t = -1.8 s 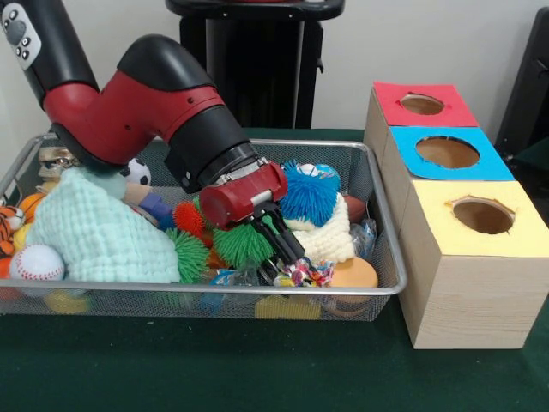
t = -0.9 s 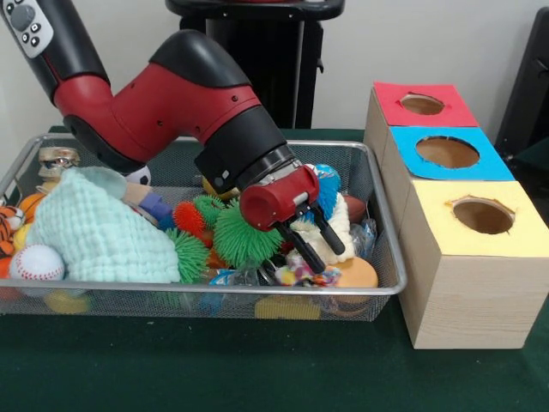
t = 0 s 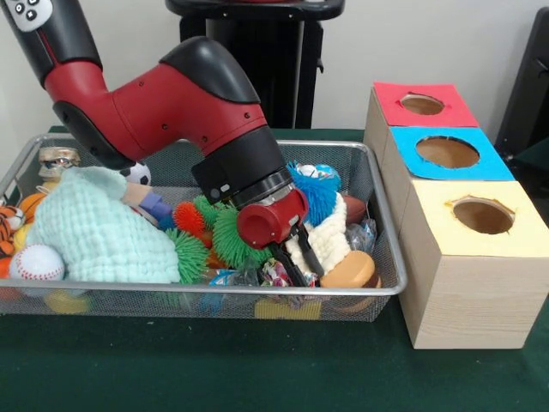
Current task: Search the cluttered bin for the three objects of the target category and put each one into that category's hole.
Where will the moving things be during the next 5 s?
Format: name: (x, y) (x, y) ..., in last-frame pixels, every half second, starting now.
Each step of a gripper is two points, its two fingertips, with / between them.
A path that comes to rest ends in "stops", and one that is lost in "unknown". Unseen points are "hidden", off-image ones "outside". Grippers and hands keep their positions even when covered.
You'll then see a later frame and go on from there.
crumpled multicolored wrapper: (287, 280) (286, 280) (272, 275) (250, 265) (233, 252) (247, 248) (261, 245) (252, 219) (277, 160) (316, 113) (398, 101)
cream cloth: (318, 238) (317, 240) (310, 241) (301, 242) stops
clear and blue plastic wrapper: (232, 285) (230, 285) (222, 283) (203, 280) (186, 277) (203, 276) (218, 276) (224, 276) (233, 277) stops
gripper: (321, 277)/(312, 289) (322, 282)/(315, 294) (311, 282)/(305, 294) (274, 275)/(263, 286) (240, 263)/(223, 272) (257, 264)/(251, 269) (269, 266)/(269, 266) (253, 243)/(253, 243) (281, 176)/(281, 176) (320, 130)/(320, 130) (404, 118)/(404, 118)

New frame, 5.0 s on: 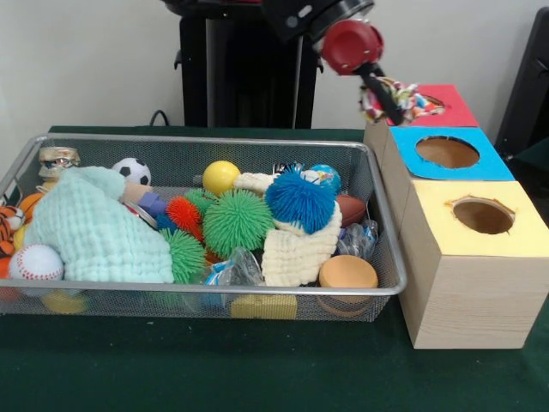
crumpled multicolored wrapper: (398, 101) (451, 98) (473, 105) (460, 123) (473, 136) (484, 146) (487, 150) (488, 156) (489, 167) (483, 169) (479, 174)
gripper: (404, 118)/(404, 118) (488, 105)/(488, 105) (481, 118)/(481, 118) (463, 138)/(463, 138) (479, 148)/(479, 148) (490, 160)/(490, 160) (493, 164)/(493, 164) (493, 169)/(493, 169) (494, 181)/(494, 181) (488, 183)/(488, 183) (484, 188)/(484, 188)

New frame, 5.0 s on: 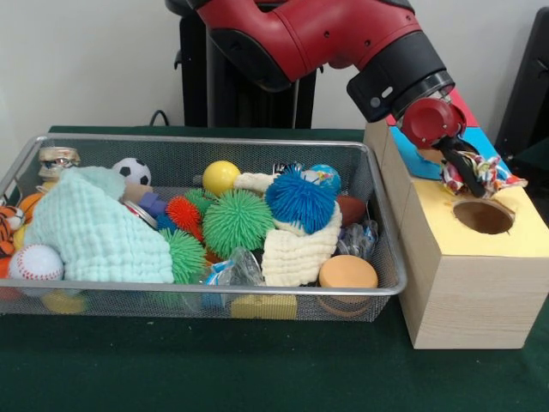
crumpled multicolored wrapper: (479, 174) (492, 178) (493, 177) (498, 174) (503, 175) (504, 175) (501, 179) (476, 180) (468, 179) (469, 181) (473, 184)
gripper: (483, 188)/(483, 188) (496, 192)/(496, 192) (497, 191)/(497, 191) (503, 189)/(502, 189) (508, 188)/(507, 189) (509, 188)/(509, 188) (505, 189)/(505, 189) (486, 191)/(484, 189) (469, 198)/(465, 196) (475, 203)/(473, 204) (477, 205)/(473, 209)

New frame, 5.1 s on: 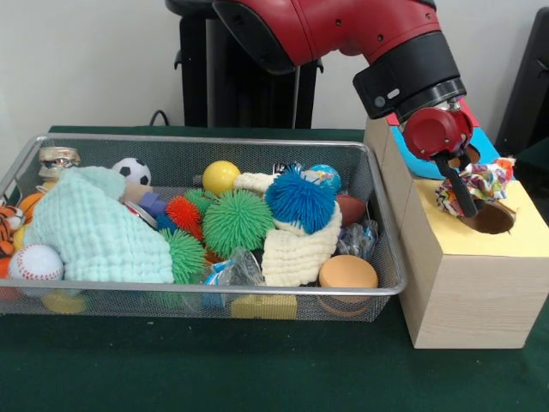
crumpled multicolored wrapper: (474, 185) (477, 185) (486, 185) (493, 181) (496, 173) (499, 163) (494, 153) (498, 157) (508, 173) stops
gripper: (480, 205)/(476, 210) (480, 206)/(473, 215) (491, 202)/(483, 214) (500, 199)/(492, 210) (516, 177)/(512, 191) (512, 165)/(510, 180) (507, 161)/(505, 175) (497, 141)/(495, 153) (497, 130)/(496, 139) (494, 132)/(492, 139) (445, 144)/(436, 149)

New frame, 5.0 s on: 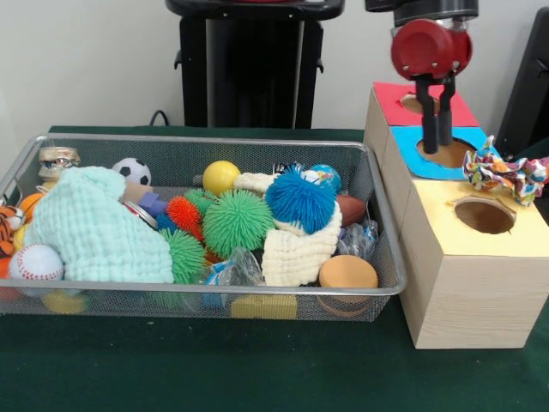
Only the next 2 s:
gripper: (445, 144)/(436, 149) (443, 154)/(435, 162) (449, 156)/(443, 164) (427, 154)/(418, 163) (434, 152)/(425, 163)

